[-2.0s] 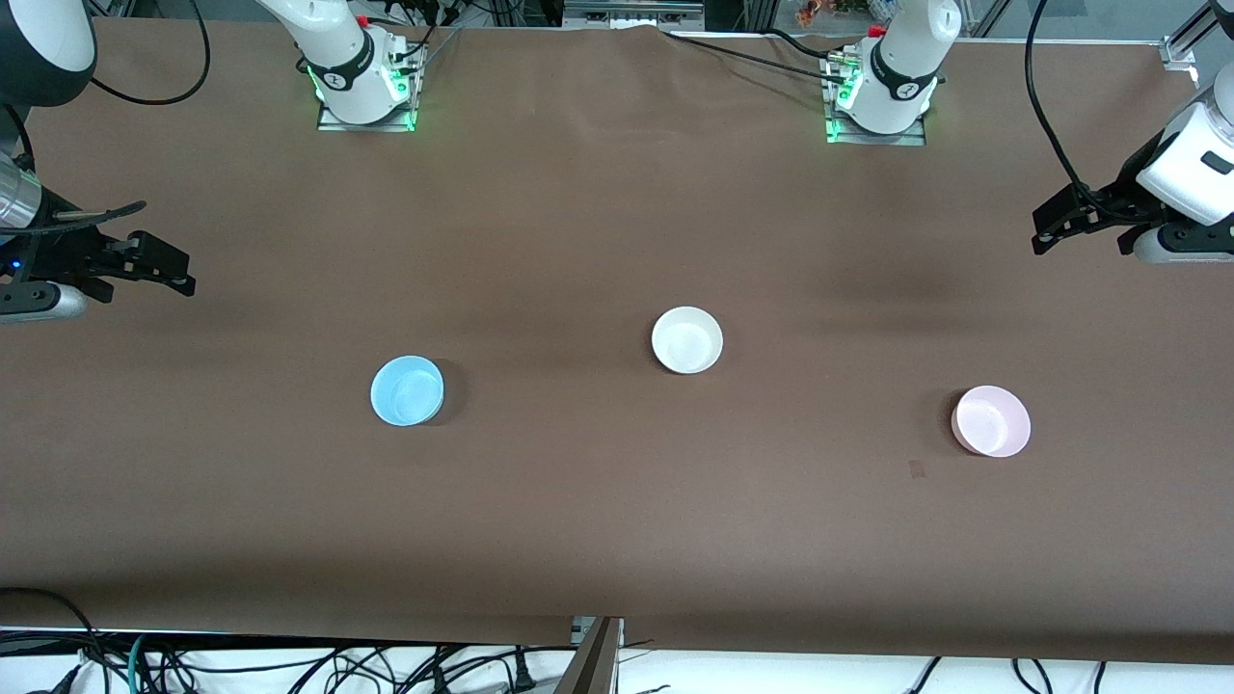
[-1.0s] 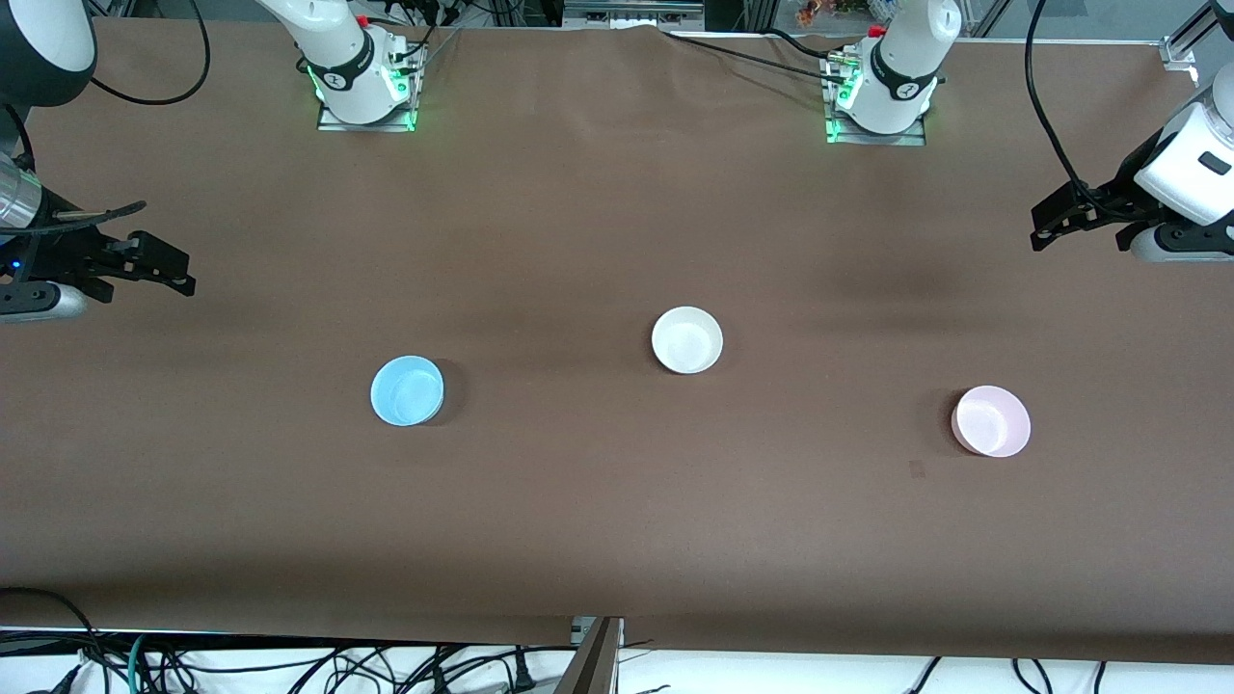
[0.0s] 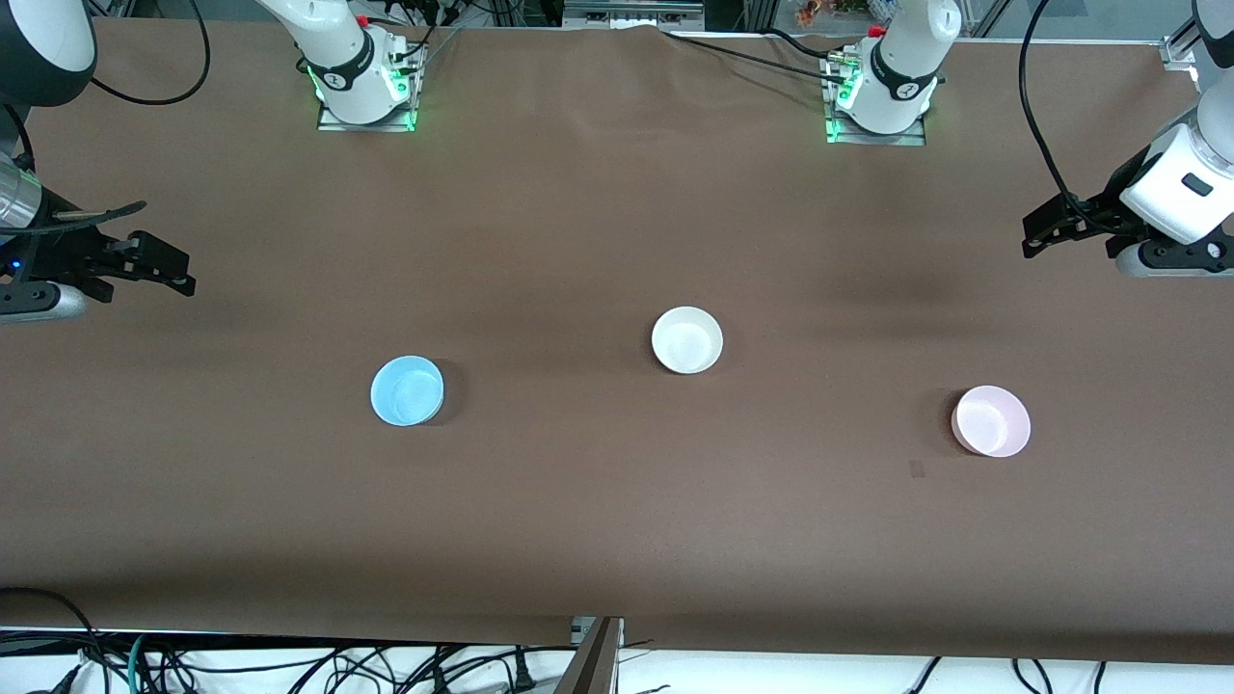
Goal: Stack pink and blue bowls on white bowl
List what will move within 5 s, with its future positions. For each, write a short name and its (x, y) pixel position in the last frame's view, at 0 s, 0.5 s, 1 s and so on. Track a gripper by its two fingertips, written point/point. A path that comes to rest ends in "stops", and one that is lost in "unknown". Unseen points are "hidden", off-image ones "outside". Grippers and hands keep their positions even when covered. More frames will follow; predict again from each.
pink bowl: (991, 420) (991, 420) (991, 420) (991, 420) (988, 419) (984, 417) (983, 415) (940, 405) (867, 389) (797, 371) (729, 350)
robot's left gripper: (1027, 250)/(1104, 250) (1030, 246)/(1107, 245) (1032, 311)/(1101, 309) (1039, 415)/(1102, 420) (996, 420)/(1047, 428) (1001, 420)/(1027, 425) (1009, 423)/(1012, 424) (1016, 428)/(1018, 429) (948, 409)/(950, 409) (815, 373)/(817, 373) (749, 363)/(751, 363)
robot's right gripper: (114, 295)/(189, 289) (114, 295)/(189, 289) (114, 295)/(189, 289) (114, 295)/(189, 289) (114, 295)/(188, 289) (114, 295)/(188, 289) (114, 295)/(188, 289) (114, 295)/(188, 289) (101, 296)/(174, 293) (107, 305)/(178, 303) (149, 309)/(218, 304)

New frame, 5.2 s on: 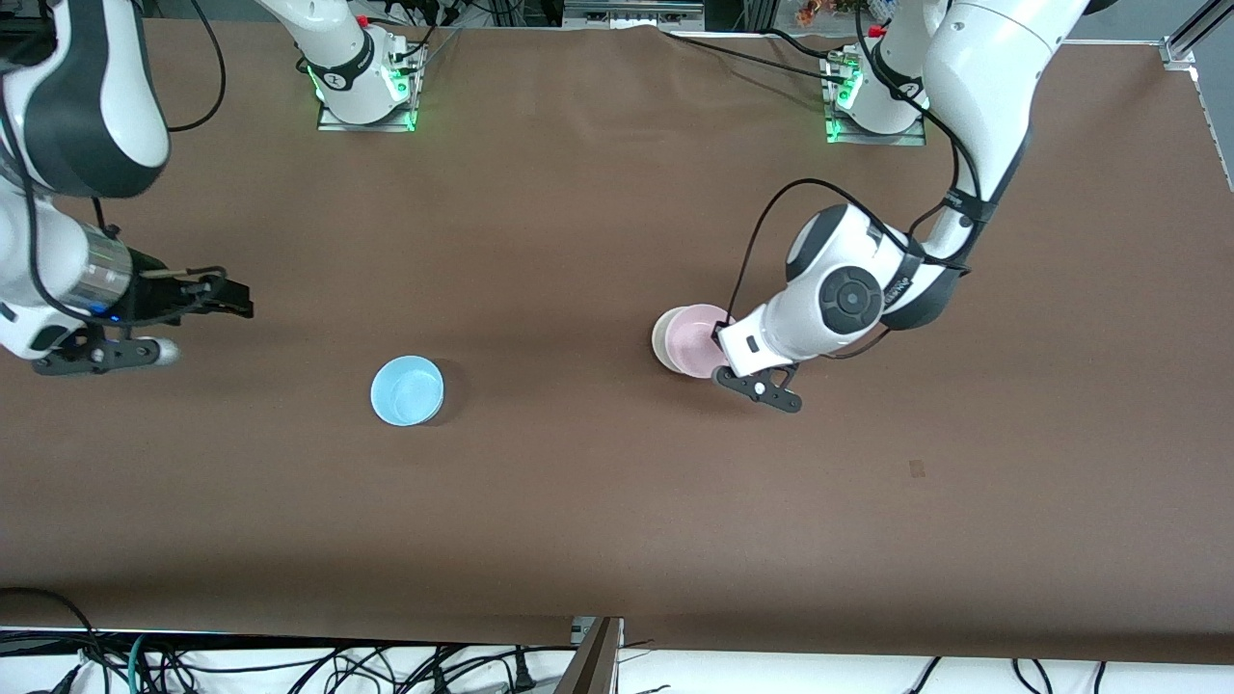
blue bowl: (407, 389) (407, 389) (407, 389) (407, 389) (407, 389) (410, 388) (416, 386) (422, 384) (492, 365) (614, 330) (675, 319)
robot's left gripper: (731, 354)/(732, 354) (717, 348)/(718, 349) (709, 341)/(710, 342) (710, 345)/(712, 345) (704, 343)/(718, 349) (692, 336)/(739, 353) (786, 337)/(844, 347) (908, 287)/(979, 291) (993, 265)/(1069, 263) (1040, 279)/(1116, 277) (1037, 256)/(1113, 255)
robot's right gripper: (182, 317)/(248, 310) (256, 342)/(313, 334) (312, 368)/(364, 358) (322, 388)/(374, 378) (340, 397)/(378, 390) (352, 397)/(387, 391) (367, 399)/(388, 395) (379, 396)/(380, 395) (444, 372)/(445, 372) (584, 329)/(585, 329) (649, 308)/(650, 308)

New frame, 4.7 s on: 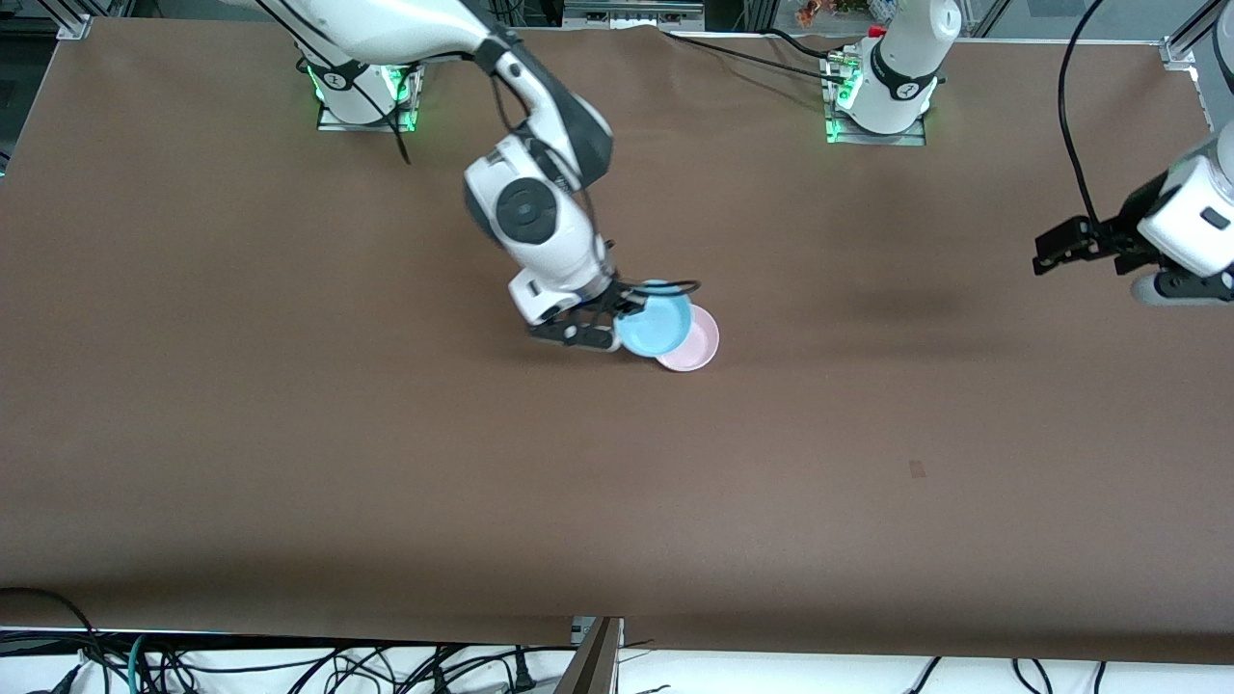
blue bowl: (654, 318) (685, 320) (686, 324) (685, 330) stops
robot's left gripper: (1037, 266)/(1113, 265) (1036, 255)/(1111, 255) (1028, 252)/(1103, 252) stops
robot's right gripper: (619, 313)/(620, 313) (651, 314)/(652, 314) (653, 320)/(654, 320) (652, 324)/(653, 325) (646, 327)/(656, 329) (629, 326)/(674, 333) (521, 308)/(579, 322) (350, 263)/(416, 275) (223, 248)/(289, 258) (184, 231)/(253, 231) (164, 233)/(238, 232)

